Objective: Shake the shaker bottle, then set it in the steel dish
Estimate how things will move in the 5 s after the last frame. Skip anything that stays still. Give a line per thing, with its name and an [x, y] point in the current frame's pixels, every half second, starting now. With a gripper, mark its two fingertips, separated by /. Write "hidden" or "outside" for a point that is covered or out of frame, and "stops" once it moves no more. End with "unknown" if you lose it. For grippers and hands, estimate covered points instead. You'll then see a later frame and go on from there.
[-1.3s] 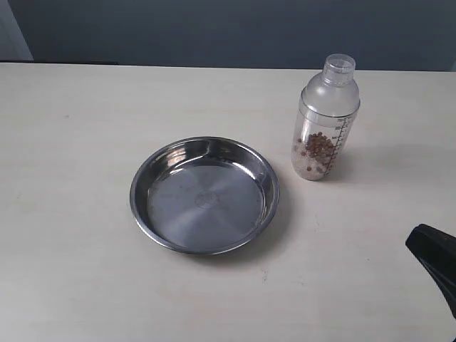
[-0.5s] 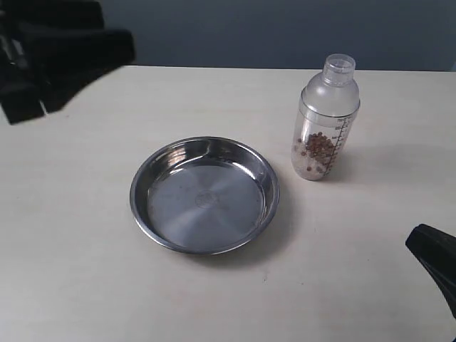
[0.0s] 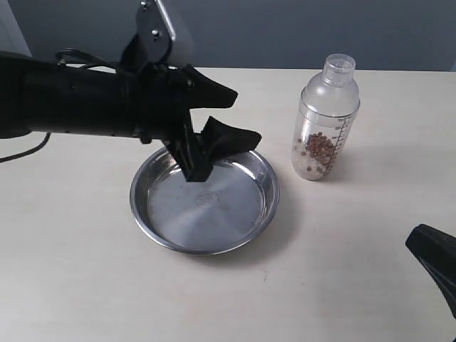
robot's left gripper: [221, 96]/[246, 132] [231, 106]/[257, 130] [254, 115]/[267, 129] [278, 134]/[281, 137] [279, 108]/[279, 108] [287, 51]/[287, 51] [264, 118]/[265, 118] [269, 119]/[310, 143] [279, 126]/[318, 149] [292, 136]/[318, 155] [268, 117]/[321, 139]

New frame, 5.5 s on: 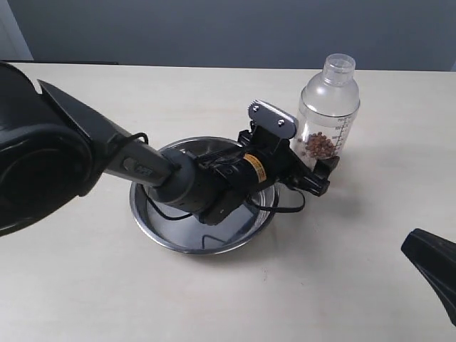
clear plastic shaker bottle: [326, 120] [331, 120] [329, 115] [329, 103] [311, 73] [203, 68] [187, 94] [178, 60] [181, 49] [219, 83] [240, 87]
robot's left gripper: [282, 127]/[332, 151] [292, 125]/[342, 148] [299, 118]/[349, 138] [303, 116]/[346, 132] [281, 79]/[331, 96] [180, 78]/[236, 88] [171, 112]/[223, 121] [167, 99]/[221, 112] [203, 73]/[258, 99] [177, 86]/[232, 99] [193, 92]/[248, 110]

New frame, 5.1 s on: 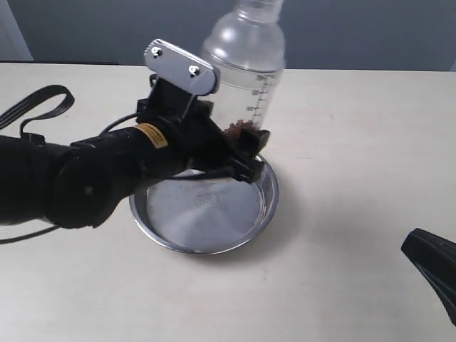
clear plastic shaker bottle: [238, 85] [204, 36] [215, 101] [193, 100] [206, 76] [217, 93] [211, 126] [205, 113] [204, 91] [218, 99] [206, 46]
robot's left gripper: [199, 102]/[253, 121] [177, 61]/[236, 74] [187, 121]/[239, 139] [171, 102]/[225, 111] [182, 148]/[231, 165] [194, 110]/[247, 122] [192, 90]/[248, 105] [170, 109]/[225, 124] [164, 108]/[220, 120] [168, 109]/[223, 121] [165, 85]/[221, 94]

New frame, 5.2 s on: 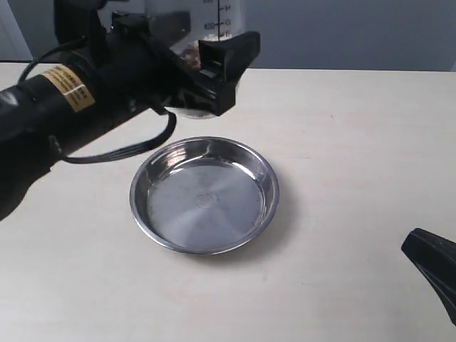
clear plastic shaker bottle: [198, 18] [207, 106] [210, 88] [211, 84] [213, 99] [215, 115] [215, 122] [214, 127] [213, 132] [220, 136] [221, 137]
robot's left gripper: [173, 14]/[237, 26] [187, 49]/[248, 67] [180, 98]/[234, 119] [185, 57]/[243, 79] [168, 107]/[221, 117] [191, 127]/[240, 149] [181, 138]/[230, 153] [188, 142]/[233, 154] [189, 140]/[233, 150] [194, 139]/[238, 153] [197, 140]/[240, 155]

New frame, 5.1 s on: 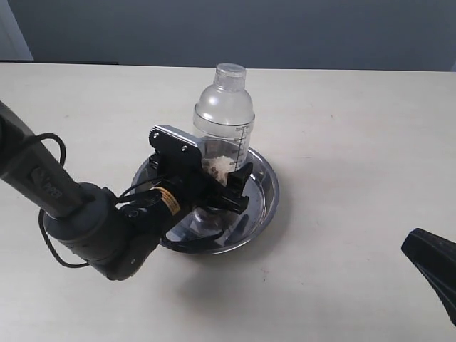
clear plastic shaker bottle: [222, 138] [221, 140] [215, 144] [210, 146] [212, 145] [215, 146] [214, 148] [213, 151] [214, 155] stops
robot's left gripper: [199, 141]/[242, 156] [201, 142]/[244, 158] [193, 150]/[236, 166] [191, 151]/[234, 167] [186, 149]/[229, 163] [194, 151]/[237, 167] [191, 147]/[241, 166] [190, 146]/[243, 164] [183, 168]/[236, 189] [140, 206]/[194, 224] [60, 196]/[121, 213]

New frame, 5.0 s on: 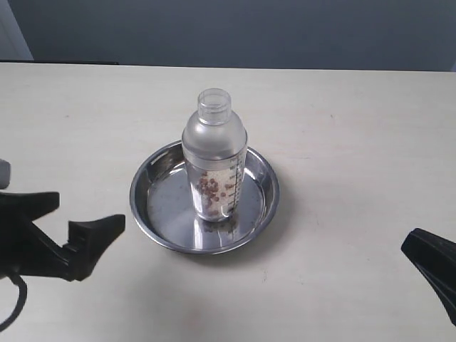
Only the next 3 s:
robot's left gripper: [60, 196]/[121, 213] outside/[23, 196] outside outside outside stops

